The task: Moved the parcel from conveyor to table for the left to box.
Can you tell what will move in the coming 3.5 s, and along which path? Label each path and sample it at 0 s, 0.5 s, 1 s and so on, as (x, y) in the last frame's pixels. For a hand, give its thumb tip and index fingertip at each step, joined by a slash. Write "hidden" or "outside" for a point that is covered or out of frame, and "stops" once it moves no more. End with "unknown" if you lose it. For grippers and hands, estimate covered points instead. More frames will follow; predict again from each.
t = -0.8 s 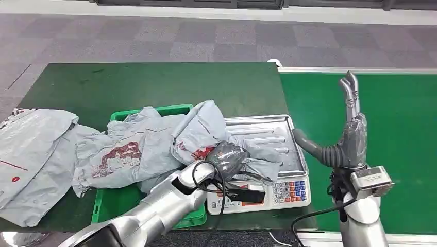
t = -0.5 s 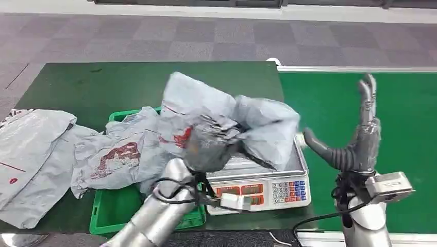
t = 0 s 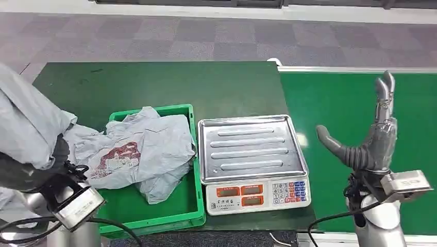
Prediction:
gray plastic parcel with red print: (17, 121) (20, 126) (58, 134) (96, 143) (133, 151) stops
left robot hand: (31, 133)/(14, 123) (24, 143)/(8, 133) (61, 140)/(58, 135) (99, 136)/(107, 138) (137, 133)/(157, 140) (118, 134)/(118, 120) (99, 135)/(79, 101) (88, 136)/(56, 89)
right robot hand: (320, 128)/(379, 81) (318, 128)/(376, 80) (319, 128)/(377, 81) (321, 129)/(379, 81) (323, 129)/(381, 82) (321, 128)/(373, 83) (320, 128)/(366, 84) (319, 128)/(361, 85)

